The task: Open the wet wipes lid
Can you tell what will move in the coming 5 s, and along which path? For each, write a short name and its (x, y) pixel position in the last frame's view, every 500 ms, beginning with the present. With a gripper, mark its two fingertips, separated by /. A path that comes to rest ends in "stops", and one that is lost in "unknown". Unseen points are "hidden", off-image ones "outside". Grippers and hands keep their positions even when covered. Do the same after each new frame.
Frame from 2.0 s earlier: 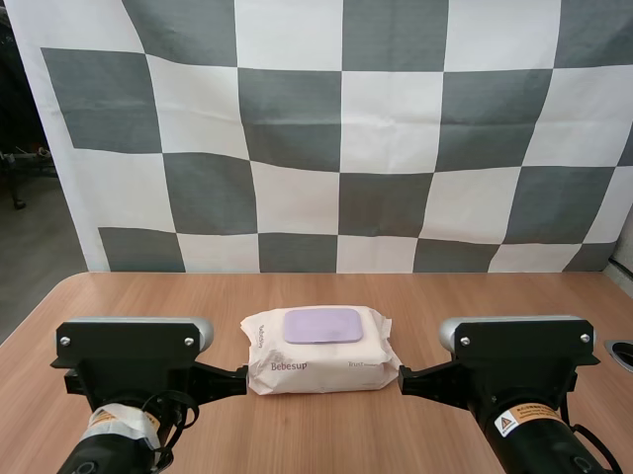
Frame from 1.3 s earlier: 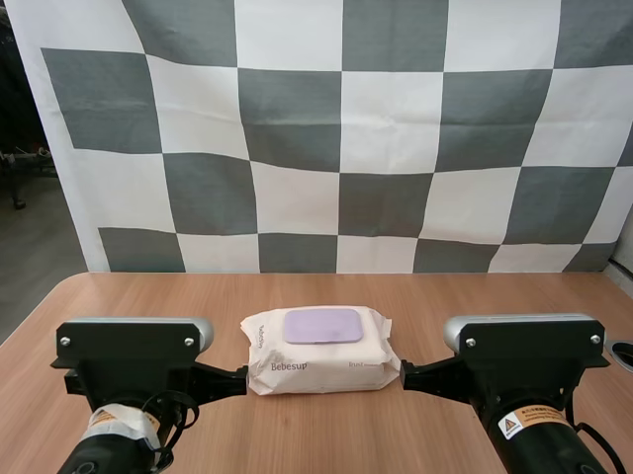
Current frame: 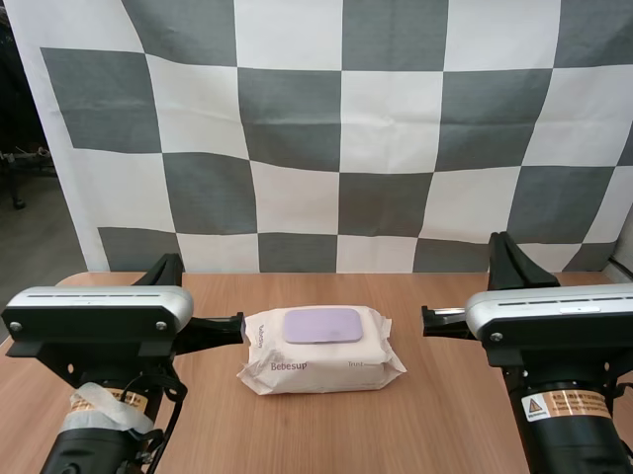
robot's left gripper: (176, 266)/(176, 266) (150, 99)/(150, 99) (152, 166)/(152, 166) (214, 308)/(214, 308) (229, 329)/(229, 329) (237, 348)/(251, 357) (244, 347)/(266, 362) (248, 350)/(272, 367) (249, 360)/(273, 373) (257, 366)/(266, 372) (256, 370)/(257, 370)
robot's right gripper: (500, 243)/(500, 243) (502, 116)/(502, 116) (492, 106)/(492, 106) (452, 241)/(452, 241) (373, 298)/(373, 298) (362, 334)/(363, 326) (352, 362)/(358, 332) (324, 370)/(332, 337) (322, 360)/(328, 327) (323, 345)/(329, 314) (322, 339)/(327, 311)

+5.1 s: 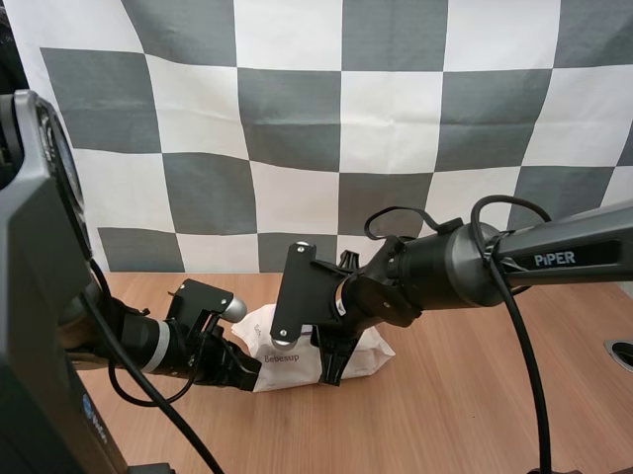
robot's left gripper: (256, 370)/(257, 370) (260, 370)/(260, 370) (260, 372)/(261, 372) (260, 372)/(261, 373) (259, 378)/(260, 378) (253, 366)/(260, 370) (215, 267)/(247, 288) (187, 168)/(188, 168) (135, 184)/(137, 184) (159, 274)/(161, 274) (206, 322)/(208, 322)
robot's right gripper: (320, 337)/(325, 310) (318, 333)/(323, 315) (315, 319)/(315, 317) (313, 283)/(313, 283) (313, 292)/(313, 292) (317, 292)/(319, 287) (343, 232)/(356, 210) (513, 131)/(513, 130) (555, 129)/(555, 129) (470, 241)/(470, 241) (458, 303)/(458, 303)

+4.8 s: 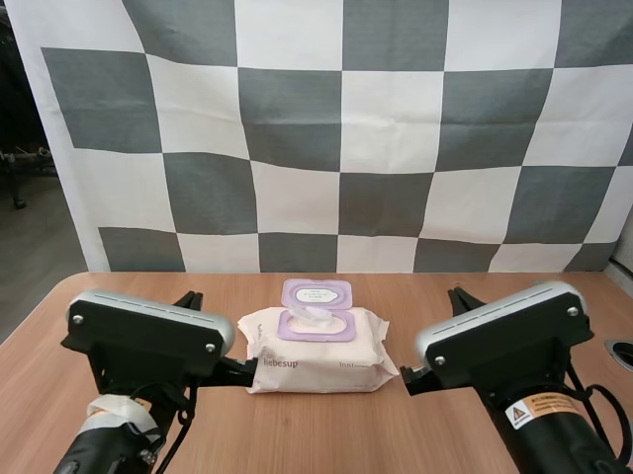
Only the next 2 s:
robot's left gripper: (196, 301)/(197, 302) (208, 330)/(210, 330) (194, 335)/(195, 335) stops
robot's right gripper: (460, 296)/(460, 296) (453, 335)/(453, 335) (460, 321)/(460, 321) (454, 336)/(454, 336) (454, 336)/(454, 336)

